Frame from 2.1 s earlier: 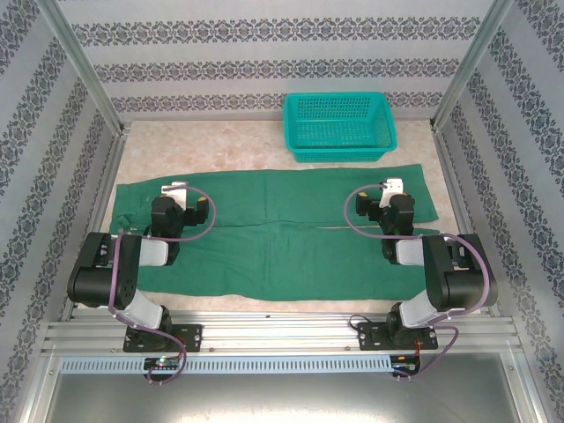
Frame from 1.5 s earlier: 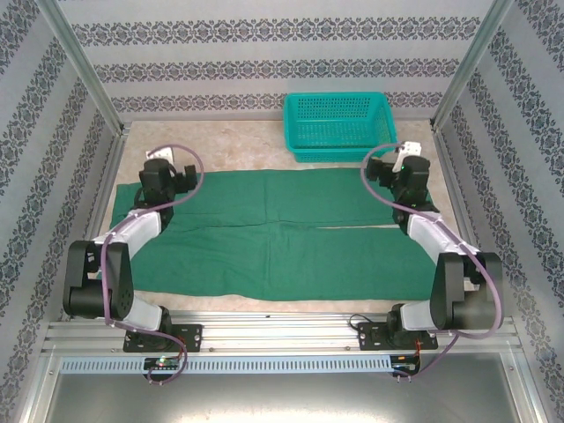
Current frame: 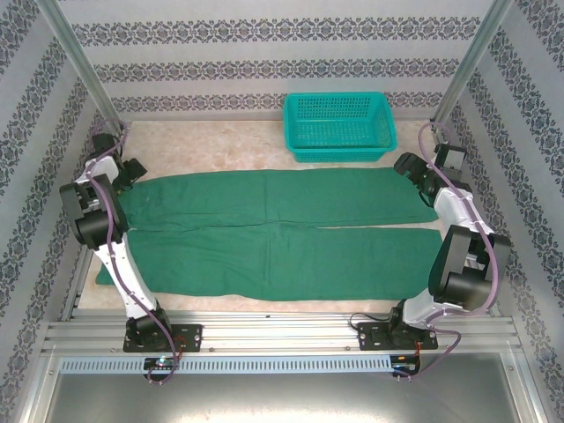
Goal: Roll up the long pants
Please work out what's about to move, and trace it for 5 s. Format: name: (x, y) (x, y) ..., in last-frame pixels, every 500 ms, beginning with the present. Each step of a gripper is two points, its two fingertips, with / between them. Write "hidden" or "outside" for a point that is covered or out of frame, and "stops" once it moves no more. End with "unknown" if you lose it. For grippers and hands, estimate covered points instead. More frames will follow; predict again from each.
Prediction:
green long pants: (276, 234) (276, 234) (276, 234) (276, 234) (276, 234) (276, 234) (279, 230) (280, 224) (284, 247) (280, 256) (278, 263)
robot's left gripper: (119, 190)/(138, 175) (129, 186)/(129, 186) (130, 189)/(131, 189) (131, 189)/(132, 189) (132, 189)/(132, 188) (133, 189)/(133, 188) (131, 171)/(131, 170) (112, 160)/(113, 159) (94, 211)/(95, 210) (89, 260)/(89, 259) (83, 255)/(83, 230)
robot's right gripper: (403, 164)/(426, 181) (406, 157)/(428, 176) (431, 163)/(449, 181) (414, 150)/(431, 166) (411, 159)/(430, 172) (415, 172)/(416, 173) (440, 156)/(441, 157) (460, 157)/(460, 158) (466, 210)/(467, 211) (469, 263)/(469, 263) (478, 247)/(477, 281)

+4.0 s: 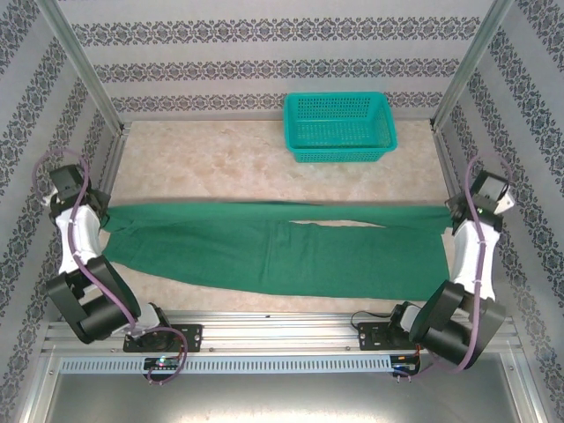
green long pants: (284, 247) (280, 256) (278, 263) (278, 263) (278, 260) (282, 244) (281, 230) (272, 222) (265, 223) stops
robot's left gripper: (94, 210)/(95, 209) (89, 259)/(89, 258) (84, 257)/(83, 232) (157, 197)/(157, 197) (209, 248)/(209, 248) (215, 244)/(215, 244) (217, 215)/(217, 215) (201, 217)/(201, 216) (189, 224)/(191, 223) stops
robot's right gripper: (467, 209)/(467, 210) (469, 262)/(469, 263) (478, 249)/(477, 283) (382, 201)/(383, 202) (351, 232)/(351, 232) (347, 235)/(348, 235) (352, 199)/(353, 200) (409, 177)/(424, 188) (425, 195)/(440, 206) (412, 193)/(425, 202) (417, 196)/(418, 197)

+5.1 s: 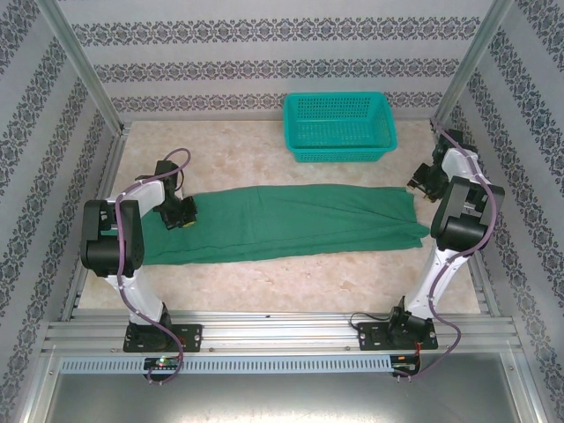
green long pants: (264, 223) (265, 223) (265, 222) (265, 222) (266, 221) (267, 220) (268, 221) (269, 222) (261, 223) (251, 223) (242, 224)
robot's left gripper: (192, 223)/(192, 223) (192, 223)/(192, 223) (192, 223)/(192, 223) (193, 222)/(193, 222) (196, 220)/(196, 220) (198, 218)/(198, 218) (199, 217)/(199, 217) (199, 217)/(200, 217) (201, 216)/(201, 216) (202, 217)/(202, 217) (202, 212)/(202, 212)
robot's right gripper: (414, 189)/(425, 197) (407, 193)/(419, 201) (414, 192)/(415, 192) (415, 181)/(431, 192) (407, 220)/(423, 231) (412, 231)/(412, 231) (419, 235)/(420, 235) (411, 241)/(434, 256) (411, 245)/(417, 250) (423, 220)/(423, 221) (322, 204)/(323, 204)

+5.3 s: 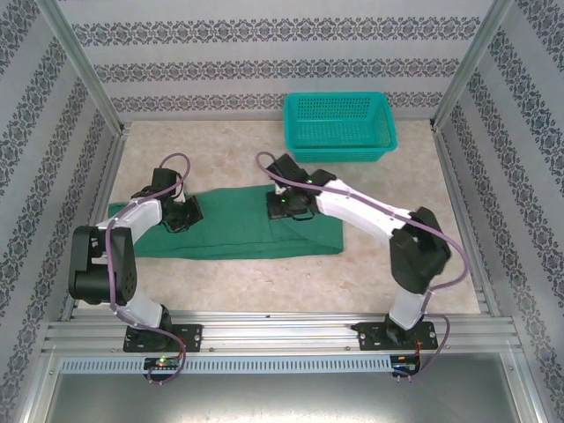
green long pants: (234, 224) (222, 224) (222, 224) (222, 224) (222, 224) (222, 224) (222, 224) (217, 224) (209, 223) stops
robot's left gripper: (200, 218)/(200, 218) (195, 214)/(202, 210) (222, 202)/(237, 204) (225, 208)/(251, 221) (218, 212)/(243, 226) (221, 219)/(240, 229) (224, 218)/(226, 219) (200, 196)/(203, 197) (135, 203)/(141, 202) (126, 212)/(146, 207) (143, 218)/(162, 212)
robot's right gripper: (273, 210)/(274, 210) (222, 231)/(250, 225) (276, 209)/(302, 214) (280, 207)/(304, 214) (291, 205)/(315, 214) (291, 205)/(315, 215) (295, 206)/(319, 216) (302, 209)/(327, 218) (298, 207)/(322, 217) (288, 205)/(312, 214) (277, 203)/(296, 210)

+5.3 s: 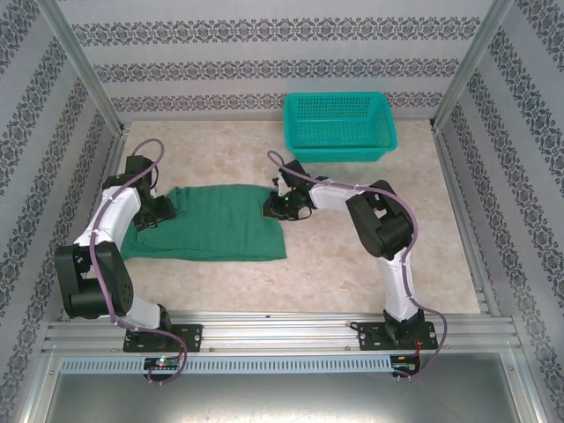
green long pants: (206, 224) (244, 232) (257, 231) (257, 231) (252, 230) (246, 230) (246, 232) (246, 232) (246, 232) (246, 232) (235, 230)
robot's left gripper: (151, 224)/(169, 217) (163, 218)/(182, 212) (193, 223)/(212, 220) (204, 225)/(206, 225) (197, 213)/(197, 213) (189, 218)/(194, 217) (185, 236)/(197, 235) (181, 231)/(195, 229) (177, 232)/(192, 230) (191, 234)/(191, 234) (179, 219)/(179, 219)
robot's right gripper: (265, 216)/(267, 217) (317, 228)/(318, 228) (329, 220)/(348, 229) stops

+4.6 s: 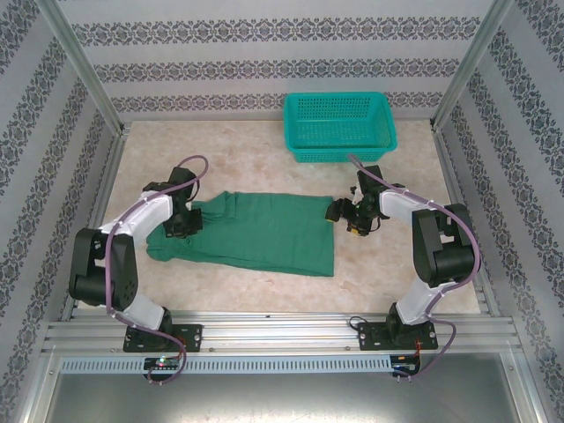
green long pants: (246, 232) (232, 230) (206, 229) (204, 230) (208, 232) (227, 231) (251, 228) (251, 228) (251, 228) (254, 230) (256, 233)
robot's left gripper: (190, 232)/(190, 232) (174, 220)/(174, 220) (140, 205)/(140, 205) (123, 224)/(138, 218) (143, 230)/(156, 224) (174, 225)/(187, 222) (227, 208)/(237, 208) (226, 214)/(233, 215) (171, 204)/(179, 203) (193, 230)/(202, 229) (216, 204)/(221, 205)
robot's right gripper: (328, 220)/(347, 230) (328, 219)/(347, 229) (328, 218)/(347, 228) (311, 211)/(330, 219) (268, 238)/(280, 241) (316, 232)/(317, 233) (323, 232)/(324, 232) (322, 231)/(323, 232) (323, 231)/(324, 231) (328, 235)/(328, 235) (317, 271)/(318, 271)

